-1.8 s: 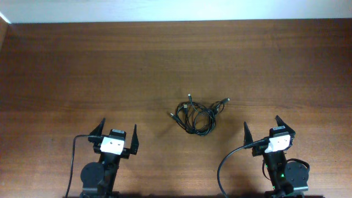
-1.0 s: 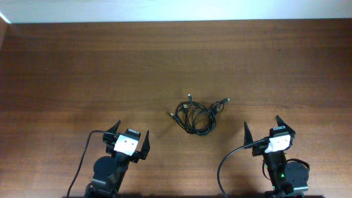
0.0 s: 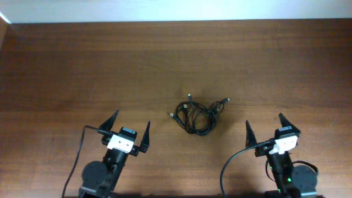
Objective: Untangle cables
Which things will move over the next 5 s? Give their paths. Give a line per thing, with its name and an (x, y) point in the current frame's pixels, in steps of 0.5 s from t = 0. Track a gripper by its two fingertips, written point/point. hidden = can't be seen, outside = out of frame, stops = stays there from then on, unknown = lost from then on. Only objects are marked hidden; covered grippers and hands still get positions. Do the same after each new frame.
tangled black cables: (198, 117) (198, 117) (198, 117) (198, 117) (198, 117) (206, 106) (213, 93) (209, 87) (208, 85) stops
robot's left gripper: (118, 111)/(147, 122) (129, 76)/(157, 95) (157, 67)/(178, 80) (199, 109)/(209, 114) (208, 121)/(215, 125) (210, 117)/(210, 117) (216, 96)/(217, 96) (213, 87)/(213, 87) (212, 87)/(212, 87) (212, 87)/(212, 87) (208, 83)/(208, 83)
robot's right gripper: (248, 121)/(278, 114) (258, 110)/(293, 101) (226, 93)/(249, 84) (270, 73)/(294, 85) (266, 80)/(290, 92) (265, 80)/(289, 92) (250, 73)/(259, 79) (224, 72)/(227, 75) (217, 71)/(223, 78) (218, 72)/(219, 73) (262, 63)/(262, 63)

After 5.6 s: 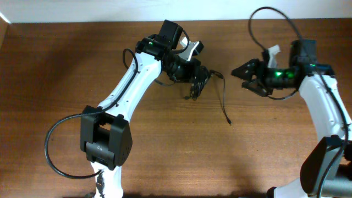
tangled black cables: (202, 85) (204, 92) (207, 86) (210, 73) (211, 65) (202, 76) (207, 77) (212, 78) (217, 79) (207, 81) (200, 85)
robot's left gripper: (204, 79)/(204, 79) (209, 78)/(209, 77) (205, 64)/(205, 64) (217, 53)/(217, 53) (212, 59)/(212, 59) (206, 67)/(206, 67) (204, 67)/(204, 67) (206, 71)/(206, 71) (186, 76)/(186, 76) (172, 79)/(172, 79) (166, 80)/(166, 80)
robot's right gripper: (233, 73)/(242, 84) (211, 81)/(223, 83) (212, 79)/(222, 80) (224, 67)/(229, 71) (218, 61)/(222, 65) (209, 63)/(215, 65) (206, 72)/(213, 73) (222, 67)/(222, 67) (304, 62)/(304, 62) (342, 73)/(342, 73) (345, 70)/(348, 86)

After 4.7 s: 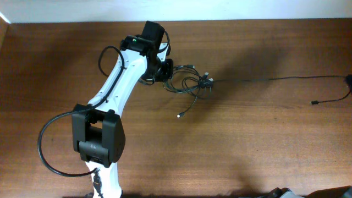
tangled black cables: (203, 83) (198, 86) (194, 92) (189, 93) (188, 91) (190, 86) (209, 71) (217, 75) (213, 70) (184, 54) (188, 54)
robot's left gripper: (166, 79)/(166, 79) (180, 81)/(181, 82) (157, 76)/(182, 80) (167, 70)/(186, 76) (177, 81)/(187, 88) (183, 84)/(183, 84) (204, 64)/(204, 64) (210, 55)/(210, 55) (163, 21)/(163, 21) (175, 21)/(175, 21) (178, 21)/(178, 21)
robot's right gripper: (349, 77)/(349, 77) (325, 66)/(331, 83) (291, 66)/(304, 81) (284, 74)/(300, 89) (285, 74)/(300, 89) (277, 74)/(293, 88) (224, 63)/(241, 69) (227, 68)/(227, 68) (267, 73)/(278, 83) (232, 64)/(242, 70) (204, 57)/(214, 61)

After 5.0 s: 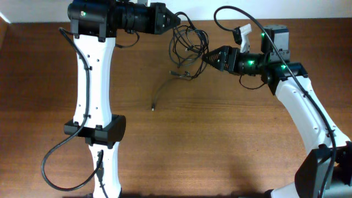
tangled black cables: (188, 54) (201, 53) (201, 55) (183, 62) (205, 70) (208, 70) (212, 69) (228, 63) (189, 68) (192, 73) (216, 77)
robot's left gripper: (178, 21)/(178, 21) (187, 23)/(187, 23) (174, 27)/(174, 27) (179, 31)/(179, 31) (201, 34)/(201, 34) (205, 36)/(205, 36) (207, 38)/(207, 38) (181, 40)/(181, 40) (171, 47)/(171, 47) (182, 45)/(182, 45) (206, 36)/(206, 36)
robot's right gripper: (204, 57)/(215, 61) (211, 58)/(211, 58) (268, 48)/(268, 48) (246, 45)/(254, 50) (215, 43)/(222, 48) (204, 47)/(210, 52) (206, 45)/(207, 45) (248, 39)/(249, 39) (323, 42)/(323, 42) (256, 45)/(258, 52) (209, 50)/(217, 56)

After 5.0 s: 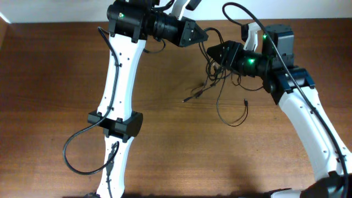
tangled black cables: (218, 77) (217, 77) (242, 51) (190, 69) (201, 73) (209, 70) (213, 68) (219, 68) (224, 67) (239, 92) (251, 112)
robot's left gripper: (206, 36)/(206, 36) (207, 38)/(207, 38) (190, 39)/(190, 39) (170, 39)/(170, 39) (182, 37)/(182, 37) (202, 21)/(202, 21) (201, 26)/(201, 26) (201, 26)/(201, 26) (161, 36)/(161, 36) (143, 40)/(154, 41) (159, 42)/(176, 46)
robot's right gripper: (209, 50)/(217, 56) (208, 50)/(211, 52) (253, 33)/(253, 33) (335, 40)/(335, 40) (315, 43)/(312, 49) (237, 62)/(244, 68) (228, 71)/(240, 68) (218, 74)/(228, 70) (249, 57)/(249, 57) (305, 69)/(305, 69) (272, 74)/(294, 85)

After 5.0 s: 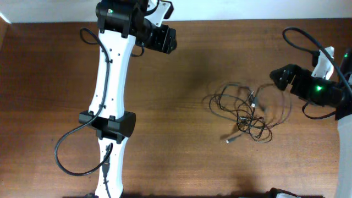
tangled black cables: (251, 112) (253, 112) (253, 112) (252, 112) (252, 111) (241, 104) (216, 84) (207, 78) (210, 69) (216, 69) (223, 81)
robot's left gripper: (159, 42)/(176, 46) (210, 89)/(222, 92) (231, 106)/(248, 108) (242, 106)/(248, 126) (244, 109)/(244, 110) (219, 57)/(219, 57) (210, 43)/(210, 43) (209, 41)/(209, 41) (189, 10)/(189, 10) outside (164, 42)/(166, 42)
robot's right gripper: (272, 74)/(294, 85) (308, 73)/(330, 91) (308, 73)/(330, 91) (307, 74)/(330, 92) (307, 75)/(329, 93) (292, 71)/(313, 87) (243, 66)/(262, 74) (223, 67)/(238, 75) (233, 81)/(233, 81) (243, 74)/(243, 74) (247, 85)/(247, 85)

